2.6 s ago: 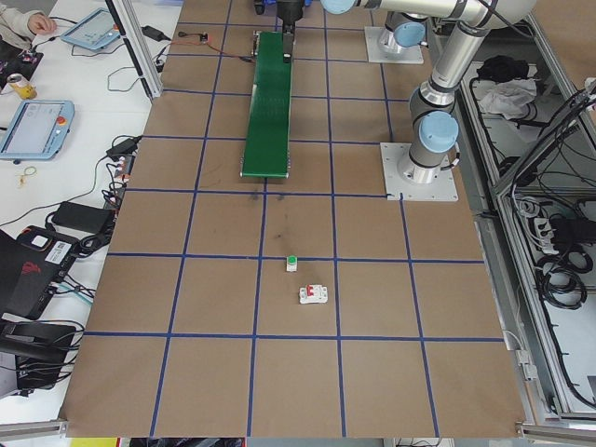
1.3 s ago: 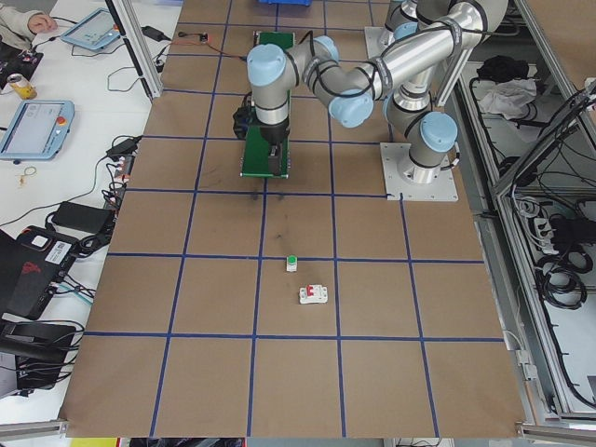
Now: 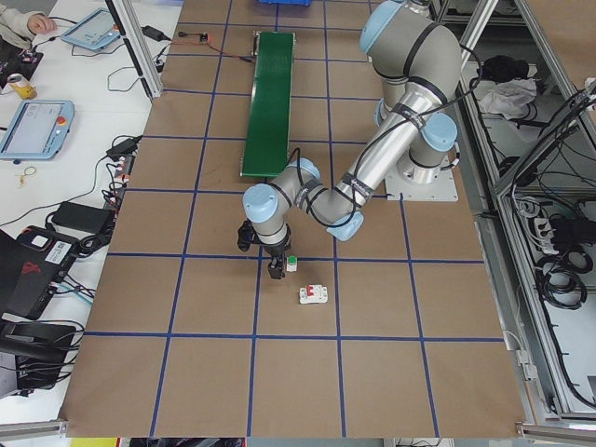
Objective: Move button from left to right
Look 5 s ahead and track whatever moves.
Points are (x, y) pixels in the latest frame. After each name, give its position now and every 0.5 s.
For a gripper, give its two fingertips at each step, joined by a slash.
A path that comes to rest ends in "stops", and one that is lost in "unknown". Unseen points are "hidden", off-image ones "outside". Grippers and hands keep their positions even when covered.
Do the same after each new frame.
green push button with white base: (292, 264) (292, 264) (292, 264) (292, 264) (292, 262) (292, 254) (286, 202) (280, 150) (274, 136) (268, 142) (264, 146)
robot gripper: (277, 278)/(278, 269) (281, 280)/(281, 271) (286, 279)/(287, 268) (288, 278)/(289, 267) (289, 276)/(290, 265) (290, 266)/(291, 257) (284, 213)/(285, 205) (279, 160)/(279, 153) (273, 145)/(274, 139) (267, 151)/(267, 144) (263, 153)/(264, 147)

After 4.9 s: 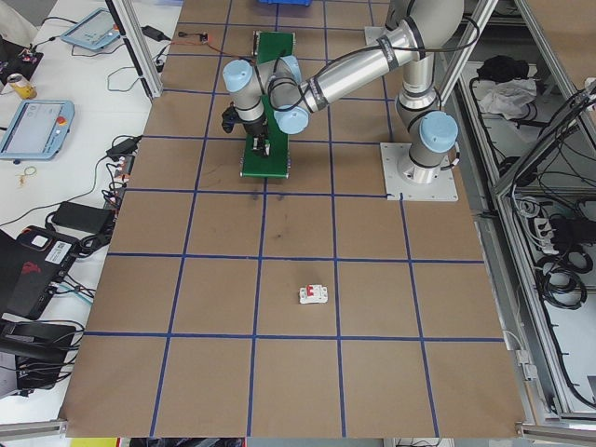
green push button with white base: (264, 147) (264, 143) (264, 140) (264, 135) (265, 125) (266, 115) (267, 104) (268, 94) (269, 86) (269, 81) hidden
robot gripper: (262, 156)/(263, 149) (267, 145)/(268, 139) (272, 135)/(273, 128) (278, 125)/(278, 117) (278, 113)/(279, 105) (277, 112)/(278, 105) (275, 112)/(276, 104) (274, 112)/(275, 104) (273, 111)/(274, 104) (273, 108)/(274, 101) (273, 103)/(274, 96)

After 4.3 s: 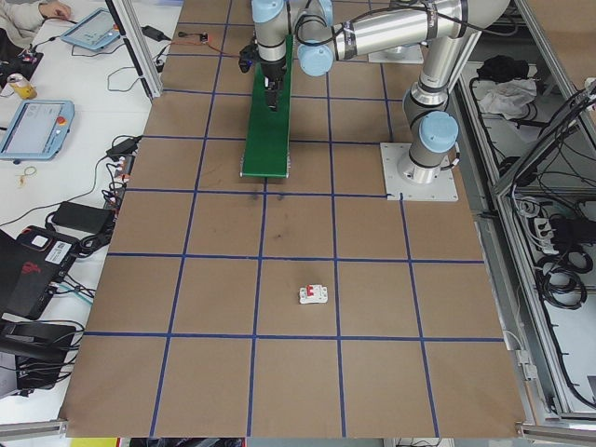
robot gripper: (273, 111)/(274, 103) (273, 104)/(274, 97) (272, 103)/(273, 96) (272, 104)/(273, 97) (271, 104)/(272, 98) (271, 104)/(272, 98) (272, 103)/(273, 97) (278, 97)/(279, 90) (285, 90)/(285, 83) stops

